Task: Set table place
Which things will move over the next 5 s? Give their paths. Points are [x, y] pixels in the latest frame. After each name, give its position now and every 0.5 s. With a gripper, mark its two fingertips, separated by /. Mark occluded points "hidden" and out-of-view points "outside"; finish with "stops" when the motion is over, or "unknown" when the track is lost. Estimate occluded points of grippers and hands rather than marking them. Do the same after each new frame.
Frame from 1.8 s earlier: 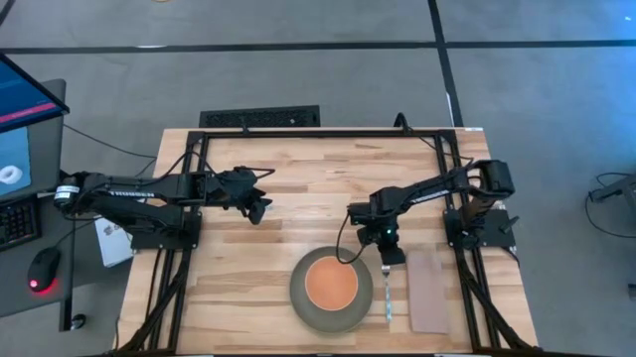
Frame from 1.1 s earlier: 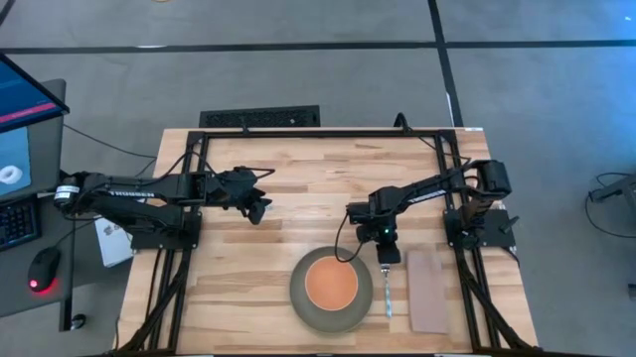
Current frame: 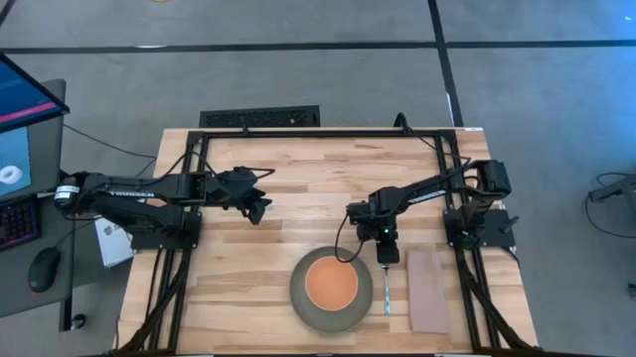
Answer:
spoon with blue handle: [253, 192] [253, 192] [253, 192] [253, 192] [253, 192] [253, 192] [253, 192] [253, 192] [251, 192] [258, 195] [300, 192]
robot's left gripper: [266, 194]/[272, 200] [266, 194]/[272, 200] [267, 191]/[273, 198] [260, 193]/[265, 202] [254, 183]/[256, 193] [252, 186]/[252, 196] [255, 184]/[253, 193] [254, 188]/[251, 197] [254, 196]/[253, 197] [257, 201]/[257, 202] [297, 192]/[297, 193]
robot's right gripper: [385, 256]/[385, 254] [387, 253]/[387, 249] [361, 215]/[361, 211] [360, 181]/[361, 176] [353, 193]/[355, 189] [355, 197]/[356, 193] [359, 199]/[360, 195] [361, 205]/[362, 201] [361, 205]/[362, 201] [363, 206]/[363, 202] [381, 195]/[382, 191]

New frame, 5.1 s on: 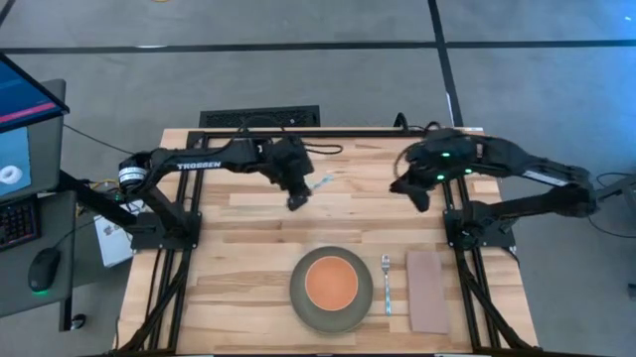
spoon with blue handle: [310, 191] [350, 229] [367, 271] [360, 275] [352, 276] [349, 276] stops
robot's left gripper: [309, 194]/[309, 194] [347, 232]/[347, 232] [366, 273]/[366, 273] [360, 276]/[360, 276] [352, 277]/[352, 277] [350, 275]/[351, 276] [350, 275]/[351, 277] [351, 273]/[351, 275] [348, 270]/[349, 272] [330, 229]/[331, 231] [286, 152]/[287, 155]
robot's right gripper: [389, 191]/[390, 187] [414, 179]/[415, 175] [418, 184]/[419, 180] [421, 186]/[422, 182] [423, 184]/[424, 181] [423, 184]/[424, 181] [423, 184]/[424, 181] [423, 185]/[424, 181] [423, 185]/[424, 181] [424, 184]/[426, 180] [429, 164]/[429, 159]

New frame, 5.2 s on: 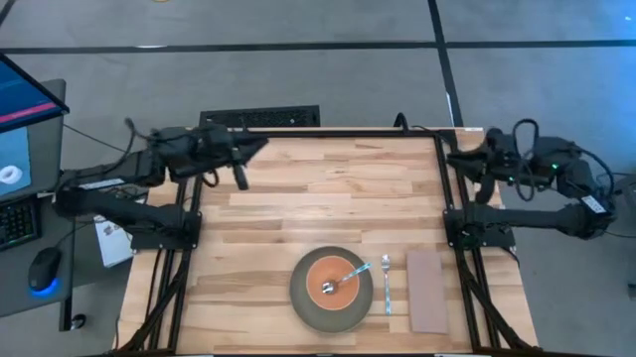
robot's left gripper: [269, 137]/[270, 140] [236, 151]/[237, 152] [227, 165]/[228, 166] [237, 173]/[237, 175] [238, 176]/[239, 178] stops
robot's right gripper: [445, 159]/[446, 154] [439, 174]/[440, 170] [426, 178]/[426, 173] [410, 184]/[410, 179] [401, 190]/[401, 186] [401, 190]/[401, 186] [398, 194]/[398, 190] stops

